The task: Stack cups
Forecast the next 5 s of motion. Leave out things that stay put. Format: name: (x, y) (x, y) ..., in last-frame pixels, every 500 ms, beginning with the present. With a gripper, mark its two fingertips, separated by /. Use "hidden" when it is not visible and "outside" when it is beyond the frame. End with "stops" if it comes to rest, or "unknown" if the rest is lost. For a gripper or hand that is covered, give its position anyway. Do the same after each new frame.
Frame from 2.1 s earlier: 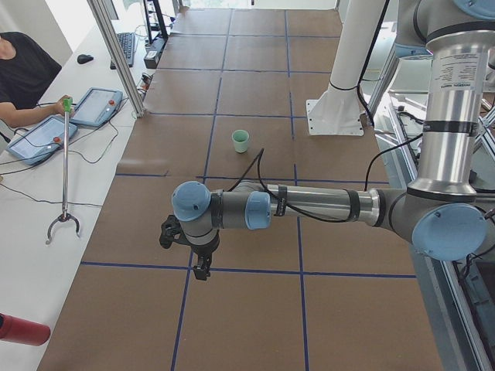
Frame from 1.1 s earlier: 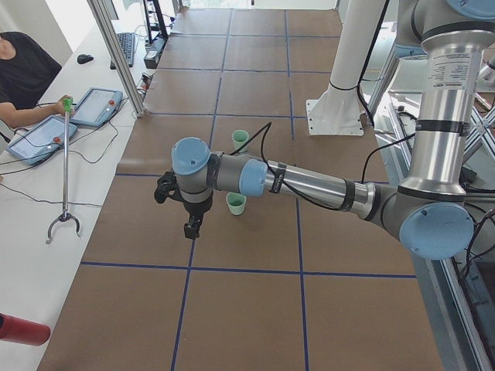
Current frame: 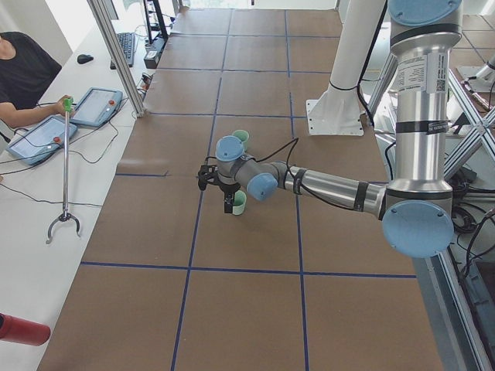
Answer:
light green cup: (236, 203) (236, 203) (236, 203) (238, 194) (240, 184) (243, 174) (241, 144) (239, 124) (239, 125) (239, 127) (240, 132)
black robot gripper: (228, 213)/(230, 205) (231, 217)/(233, 206) (235, 220)/(236, 207) (237, 209)/(238, 196) (240, 196)/(240, 184) (242, 184)/(242, 172) (241, 151)/(239, 142) (240, 130)/(237, 122) (240, 131)/(236, 123) (240, 132)/(236, 124) (235, 133)/(232, 127)

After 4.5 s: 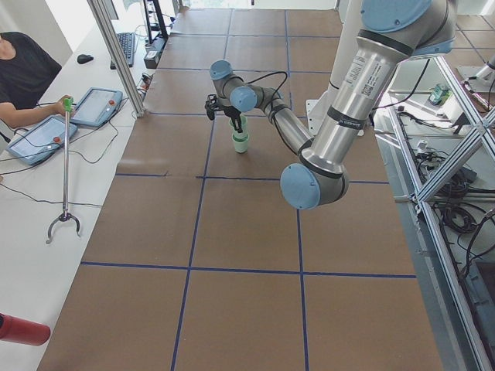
light green cup: (239, 127) (240, 132) (240, 138) stops
reacher tool with green handle: (65, 171) (65, 171) (65, 171) (65, 171) (65, 170) (67, 167) (69, 164) stops
black robot gripper: (240, 132)/(236, 124) (235, 133)/(232, 127) (230, 134)/(228, 129) (209, 156)/(205, 152) (193, 186)/(188, 181) (193, 223)/(192, 219) (193, 261)/(196, 257) (195, 284)/(200, 280) (200, 283)/(202, 278) stops

